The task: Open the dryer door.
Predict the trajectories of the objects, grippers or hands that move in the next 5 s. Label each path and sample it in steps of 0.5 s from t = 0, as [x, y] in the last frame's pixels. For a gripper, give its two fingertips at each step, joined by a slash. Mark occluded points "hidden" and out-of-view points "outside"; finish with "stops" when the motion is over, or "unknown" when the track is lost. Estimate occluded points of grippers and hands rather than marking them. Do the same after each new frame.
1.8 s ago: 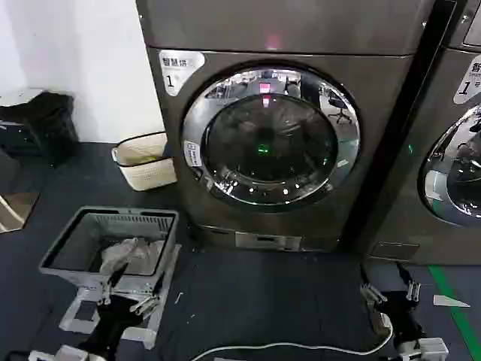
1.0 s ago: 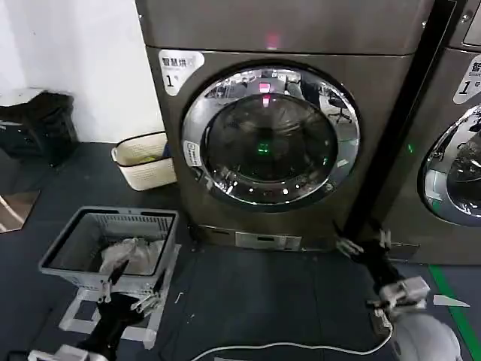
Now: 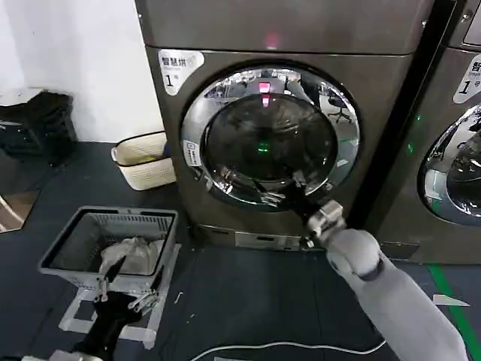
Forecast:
round chrome and glass dryer door: [270, 138] [270, 138] [270, 138] [270, 138] [270, 138] [270, 138] [267, 141] [262, 155] [263, 171] [274, 181] [285, 190]
left gripper: [125, 256]/[163, 265] [125, 255]/[162, 264] [124, 255]/[162, 263] [123, 254]/[162, 263] [123, 254]/[162, 263] [123, 253]/[162, 262] [123, 253]/[162, 262] [115, 245]/[152, 254] [106, 220]/[139, 232] [125, 201]/[153, 218] [153, 189]/[177, 209]
right gripper: [252, 179]/[283, 162] [226, 174]/[257, 155] [201, 169]/[230, 148] [188, 164]/[215, 146] [181, 164]/[207, 145] [178, 166]/[202, 146] [174, 184]/[196, 156] [181, 222]/[195, 183] [201, 267]/[197, 218] [225, 285]/[218, 224] [266, 295]/[260, 230]

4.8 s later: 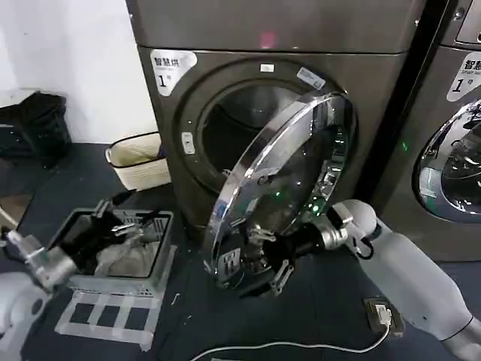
round chrome and glass dryer door: [280, 187] [292, 193] [304, 200] [327, 209] [387, 228] [423, 227] [443, 210] [449, 199] stops
left gripper: [136, 190]/[161, 209] [179, 187]/[201, 210] [222, 185]/[241, 211] [266, 185]/[283, 215] [314, 196]/[331, 230] [360, 198]/[379, 233] [386, 196]/[410, 227] [374, 188]/[402, 220] [350, 204]/[378, 238] [274, 222]/[303, 250] [165, 243]/[190, 255]
right gripper: [240, 296]/[231, 228] [304, 292]/[305, 233] [369, 288]/[378, 239] [421, 284]/[437, 243] outside outside outside outside outside outside outside

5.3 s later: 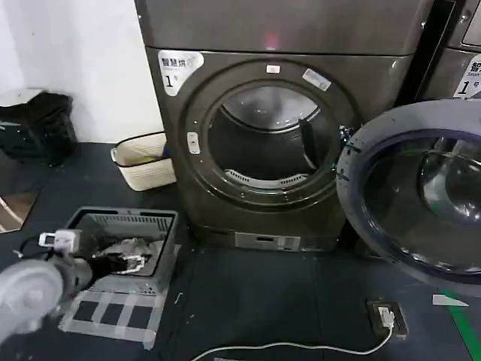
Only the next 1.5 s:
left gripper: [138, 255]/[155, 261] [131, 246]/[144, 255] [125, 236]/[133, 248] [120, 229]/[125, 243]

